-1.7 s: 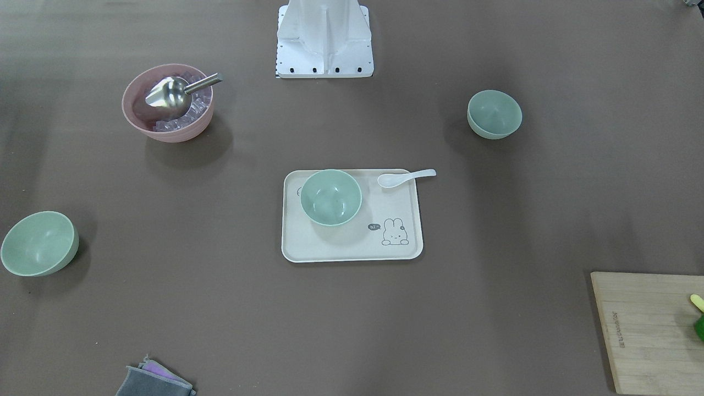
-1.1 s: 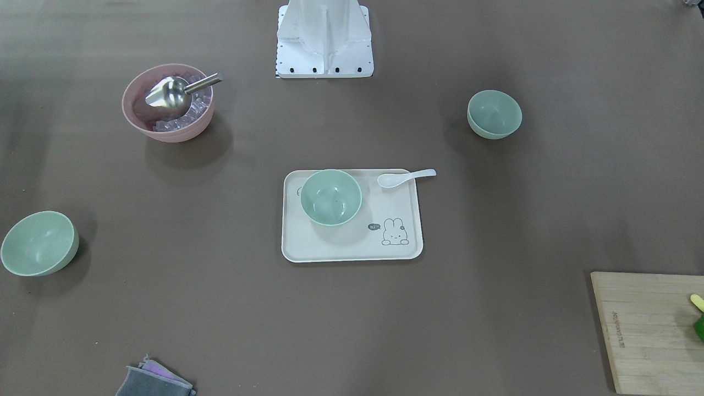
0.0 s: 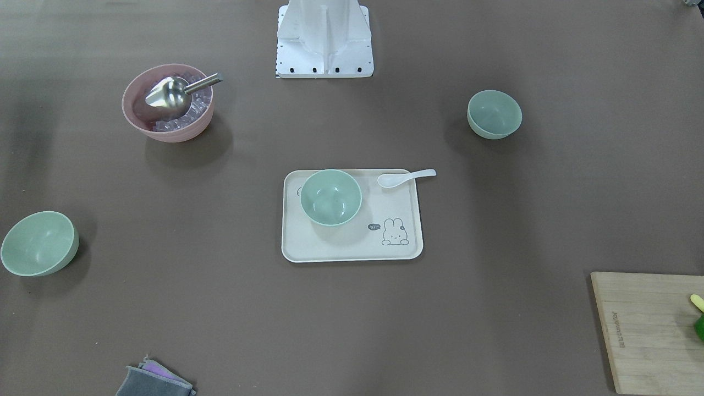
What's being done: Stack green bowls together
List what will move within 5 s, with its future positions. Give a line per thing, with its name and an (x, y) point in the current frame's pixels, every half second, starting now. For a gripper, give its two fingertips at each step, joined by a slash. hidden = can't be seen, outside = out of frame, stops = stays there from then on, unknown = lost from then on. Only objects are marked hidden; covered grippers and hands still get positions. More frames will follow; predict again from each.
green bowl: (494, 114) (494, 114) (494, 114) (494, 114) (494, 114) (494, 114) (494, 114) (493, 114) (492, 114) (492, 114) (478, 119)
robot's left gripper: outside outside (685, 147)/(651, 129) (606, 139)/(573, 125) (551, 133)/(520, 120) (532, 130)/(504, 118) (519, 127)/(510, 123) stops

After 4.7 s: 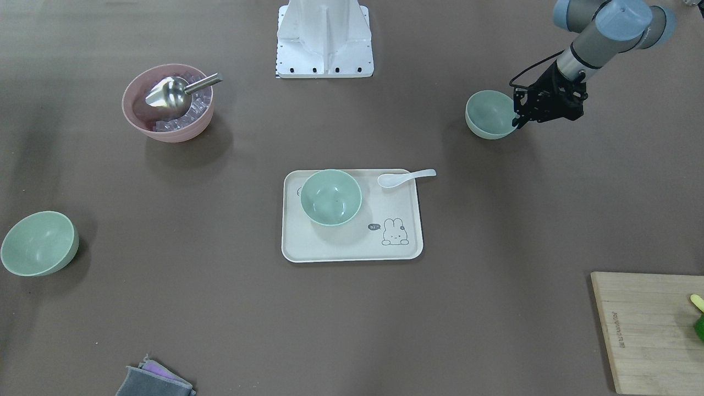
green bowl: (492, 114) (470, 122) (449, 129) (427, 137) (398, 154) (367, 172) (336, 191) (327, 194) stops
robot's left gripper: (517, 127)/(513, 125) (513, 124)/(512, 123) (508, 126)/(507, 125) (463, 144)/(462, 143) (409, 152)/(408, 152) (380, 187)/(378, 187) (364, 196)/(362, 196) (360, 192)/(358, 192) stops

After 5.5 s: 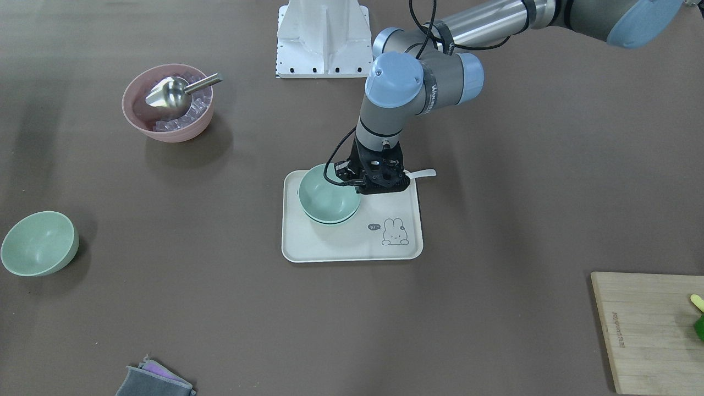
green bowl: (40, 243) (40, 243) (40, 243) (40, 243) (40, 243) (40, 243) (40, 243) (40, 243) (46, 241) (67, 236) (90, 230)
robot's left gripper: (362, 191)/(360, 191) (362, 192)/(360, 192) (363, 192)/(361, 192) (370, 187)/(348, 188) (423, 171)/(381, 170) (556, 179)/(510, 173) (620, 163)/(577, 157) (621, 159)/(579, 153) (621, 159)/(579, 153) (622, 159)/(580, 153) (629, 155)/(588, 150)
robot's right gripper: outside outside outside outside outside outside (18, 247)/outside (26, 244)/outside (26, 241)/(7, 242) (24, 241)/(22, 241) (65, 237)/(62, 237)

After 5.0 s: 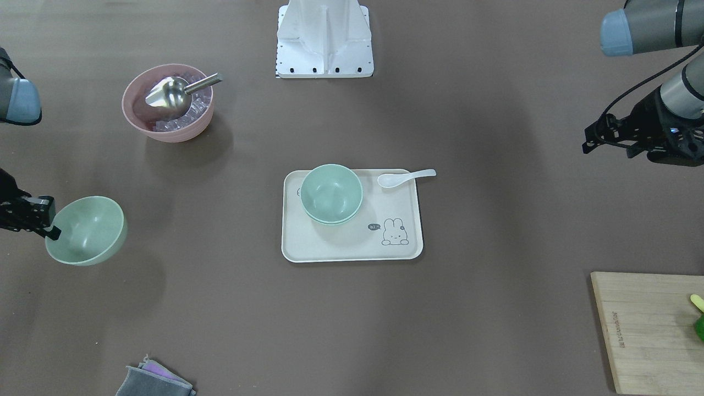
green bowl: (86, 231) (166, 213) (247, 195) (316, 180) (327, 182) (332, 185) stops
robot's left gripper: (628, 155)/(587, 150) (680, 160)/(638, 155) outside/(700, 157) outside outside stops
robot's right gripper: (61, 237)/(58, 237) (166, 229)/(163, 229) (250, 198)/(248, 198) (288, 188)/(286, 188) (301, 189)/(298, 189) (305, 194)/(303, 194) (308, 197)/(306, 197) (309, 196)/(306, 197) (307, 199)/(305, 199) (313, 198)/(301, 201) (329, 197)/(287, 203)

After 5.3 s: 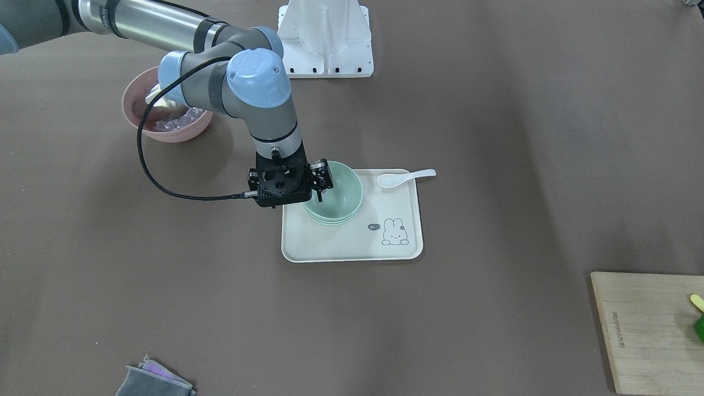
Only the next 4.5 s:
robot's right gripper: (322, 202)/(279, 207) (259, 216)/(212, 223) (163, 221)/(111, 231) (38, 204)/outside outside outside outside stops

